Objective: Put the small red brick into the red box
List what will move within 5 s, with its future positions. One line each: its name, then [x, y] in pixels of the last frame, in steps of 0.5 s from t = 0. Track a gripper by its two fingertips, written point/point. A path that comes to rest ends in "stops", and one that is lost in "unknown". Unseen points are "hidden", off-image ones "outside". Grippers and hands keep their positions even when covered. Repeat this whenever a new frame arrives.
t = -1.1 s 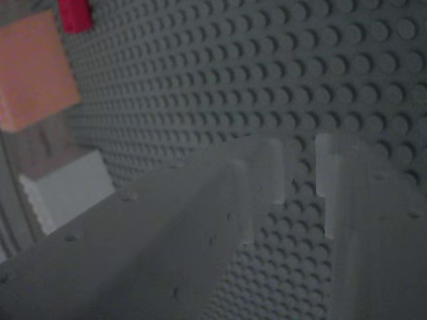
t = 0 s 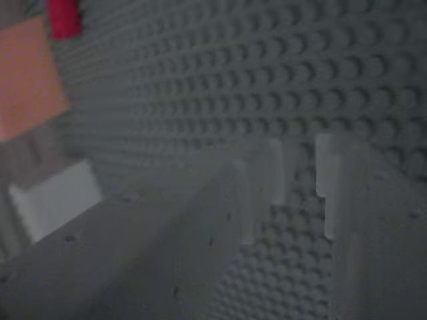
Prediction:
small red brick: [63, 13] [130, 36] [196, 60] [263, 83] [256, 176] [254, 167] [256, 121] [260, 123] [263, 125] hidden hidden
white gripper: [288, 150]/[322, 147] [242, 148]/[322, 146] [195, 146]/[322, 146] [148, 143]/[322, 145] [170, 143]/[322, 145] [190, 144]/[322, 145] [204, 144]/[322, 146] [210, 145]/[322, 146] [215, 145]/[322, 146] [200, 144]/[322, 146] [197, 144]/[322, 146]

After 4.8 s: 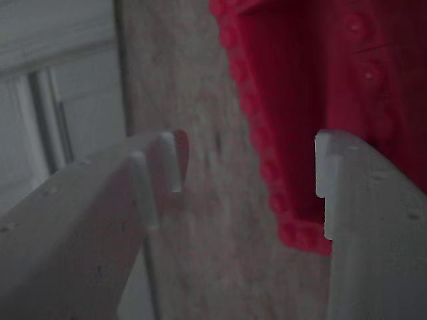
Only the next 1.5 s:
white gripper: [183, 143]/[322, 145] [218, 146]/[322, 146] [253, 148]/[322, 147] [288, 151]/[322, 147]

